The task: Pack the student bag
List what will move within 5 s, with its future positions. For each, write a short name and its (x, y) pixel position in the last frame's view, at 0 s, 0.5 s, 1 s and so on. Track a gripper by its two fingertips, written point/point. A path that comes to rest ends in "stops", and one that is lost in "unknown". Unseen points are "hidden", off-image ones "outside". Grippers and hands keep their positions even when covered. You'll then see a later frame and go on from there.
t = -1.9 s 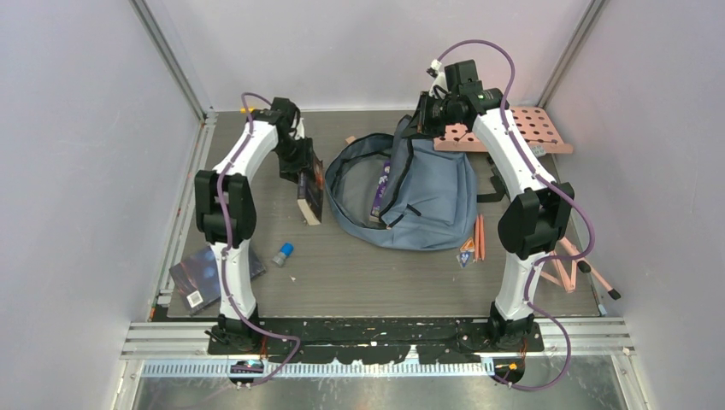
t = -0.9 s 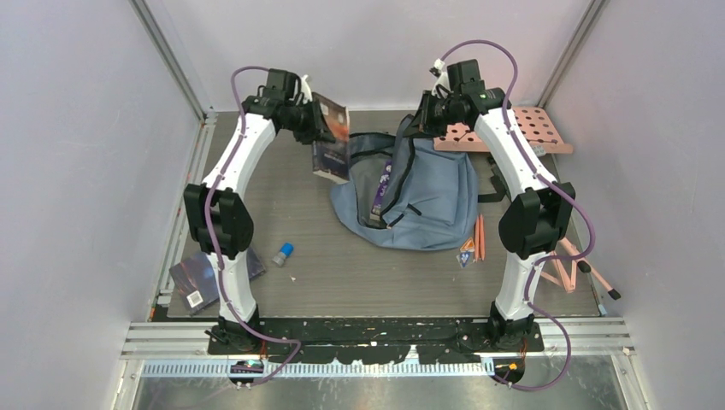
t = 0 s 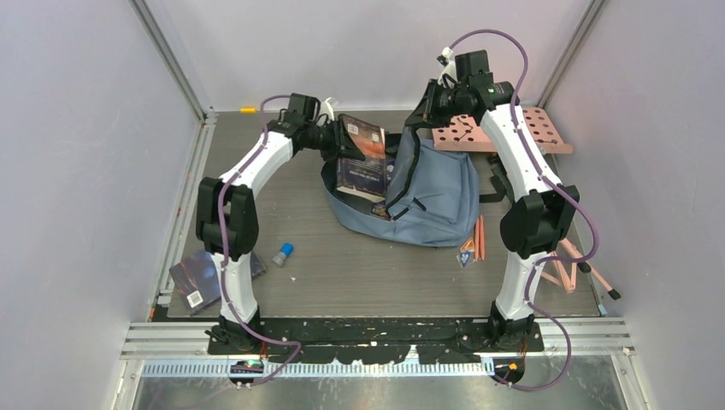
dark book with orange cover art: (361, 159) (392, 168) (392, 173) (395, 176) (401, 178) (412, 180) (412, 180) hidden hidden hidden hidden
robot's left gripper: (361, 160)/(365, 157) (396, 170)/(399, 167) (391, 183)/(397, 180) (366, 195)/(386, 191) (375, 195)/(385, 192) (399, 193)/(406, 192) (382, 174)/(398, 174) (300, 161)/(328, 156) (244, 207)/(272, 188) (207, 269)/(218, 234) (170, 296)/(181, 262)
robot's right gripper: (408, 124)/(408, 124) (408, 121)/(408, 121) (409, 118)/(409, 118) (409, 118)/(409, 118) (409, 118)/(409, 118) (409, 119)/(409, 119) (409, 118)/(409, 118) (410, 123)/(410, 123) (439, 159)/(446, 161) (436, 116)/(465, 123) (427, 98)/(453, 111)

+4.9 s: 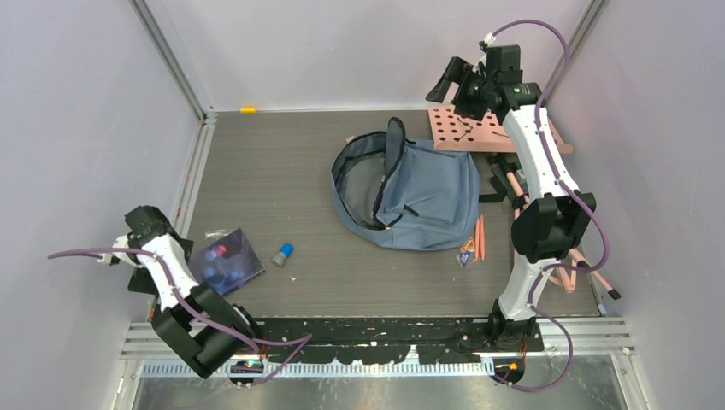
glossy purple book with coloured dots: (216, 271) (216, 271) (227, 266) (239, 263) (244, 262) (244, 262) (253, 250) (280, 224) (289, 217) stops
small bottle with blue cap: (282, 254) (282, 254) (282, 254) (311, 256) (344, 252) (363, 247) (362, 249) (356, 255) (351, 260) stops
robot's left gripper: (173, 295)/(184, 262) (166, 289)/(180, 257) (184, 273)/(199, 247) (237, 215)/(258, 198) (237, 213)/(259, 191) (214, 283)/(227, 252) (223, 272)/(237, 244) (260, 228)/(279, 207) (248, 234)/(269, 212) (256, 223)/(270, 210) (260, 221)/(272, 210)
robot's right gripper: (428, 98)/(453, 111) (430, 110)/(457, 119) (433, 111)/(461, 119) (433, 113)/(461, 121) (405, 123)/(434, 126) (392, 130)/(419, 131) (388, 136)/(416, 135) (353, 155)/(380, 148) (316, 171)/(341, 168) (300, 189)/(319, 184) (303, 201)/(322, 198)

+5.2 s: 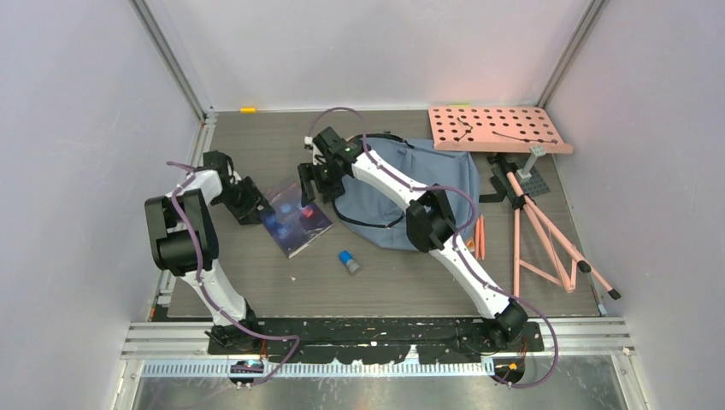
glossy purple book with coloured dots: (291, 217) (295, 216) (296, 215) (300, 210) (297, 207) (306, 202) (327, 198) (336, 201) stops
robot's left gripper: (261, 221)/(273, 210) (266, 222)/(274, 213) (268, 222)/(274, 213) (274, 218)/(280, 210) (271, 218)/(277, 210) (282, 213)/(289, 206) (314, 215)/(321, 207) stops
robot's right gripper: (304, 206)/(323, 203) (299, 208)/(317, 207) (301, 199)/(314, 202) (304, 190)/(316, 192) (295, 187)/(306, 189) (303, 185)/(314, 186) (333, 174)/(353, 176) (348, 188)/(368, 190) (342, 194)/(360, 195) (356, 197)/(376, 199) (348, 200)/(354, 201)

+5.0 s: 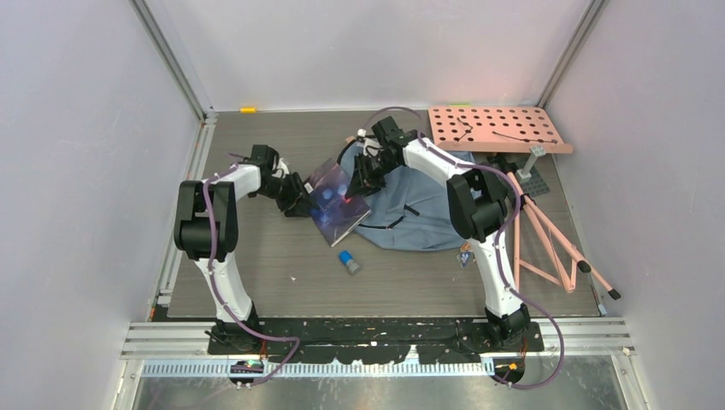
glossy purple book with coloured dots: (333, 202) (336, 152) (333, 126) (326, 117) (318, 109) (318, 109) (318, 110) (303, 112) (284, 136) (273, 165) (266, 173)
robot's left gripper: (311, 215)/(319, 208) (291, 171)/(306, 155) (308, 122)/(310, 106) (316, 104)/(314, 94) (316, 112)/(315, 102) (297, 109)/(295, 98) (301, 113)/(299, 105) (295, 114)/(294, 111) (270, 132)/(270, 128) (251, 164)/(254, 160) (249, 168)/(252, 165)
robot's right gripper: (348, 199)/(352, 200) (349, 160)/(352, 162) (337, 95)/(340, 98) (335, 104)/(337, 107) (337, 111)/(339, 114) (339, 114)/(342, 117) (337, 116)/(339, 119) (340, 121)/(351, 129) (345, 158)/(368, 159) (327, 197)/(350, 191) (329, 205)/(350, 197)

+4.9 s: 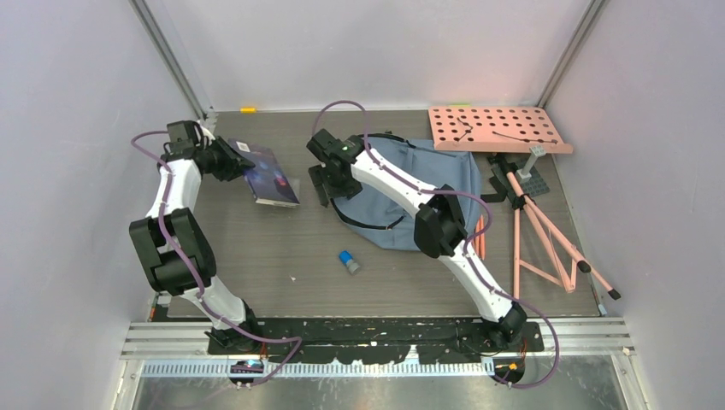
glossy purple book with coloured dots: (266, 173) (266, 173) (274, 171) (296, 163) (343, 157) (377, 169) (399, 178) (406, 180) (407, 180) hidden hidden
robot's left gripper: (249, 168)/(252, 165) (249, 168)/(252, 165) (252, 167)/(255, 164) (282, 155)/(285, 152) (339, 151)/(341, 148) (365, 160)/(367, 157) (396, 176)/(398, 173) (399, 183)/(406, 177) (372, 171)/(387, 161) (327, 149)/(350, 148) (371, 185)/(393, 195)
robot's right gripper: (327, 205)/(348, 197) (338, 201)/(350, 197) (346, 187)/(350, 187) (362, 174)/(362, 174) (380, 158)/(380, 158) (380, 157)/(380, 157) (381, 151)/(381, 151) (382, 151)/(382, 151) (386, 152)/(386, 152) (376, 156)/(395, 153) (395, 156)/(429, 156)

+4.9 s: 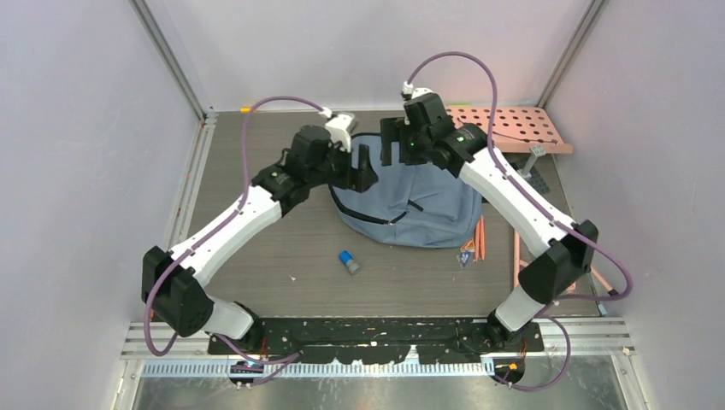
robot's left gripper: (354, 170)/(377, 177) (388, 220)/(403, 231) (388, 216)/(402, 225) (390, 208)/(409, 221) (386, 200)/(409, 217) (392, 202)/(411, 218) (400, 206)/(400, 206) (393, 203)/(393, 203) (384, 202)/(384, 202) (359, 196)/(360, 196) (352, 191)/(353, 191)
robot's right gripper: (384, 156)/(418, 154) (418, 182)/(450, 183) (414, 190)/(440, 190) (415, 197)/(441, 197) (419, 196)/(446, 196) (425, 198)/(452, 199) (431, 200)/(458, 204) (428, 194)/(454, 205) (432, 191)/(464, 204) (426, 191)/(458, 205) (424, 204)/(452, 214)

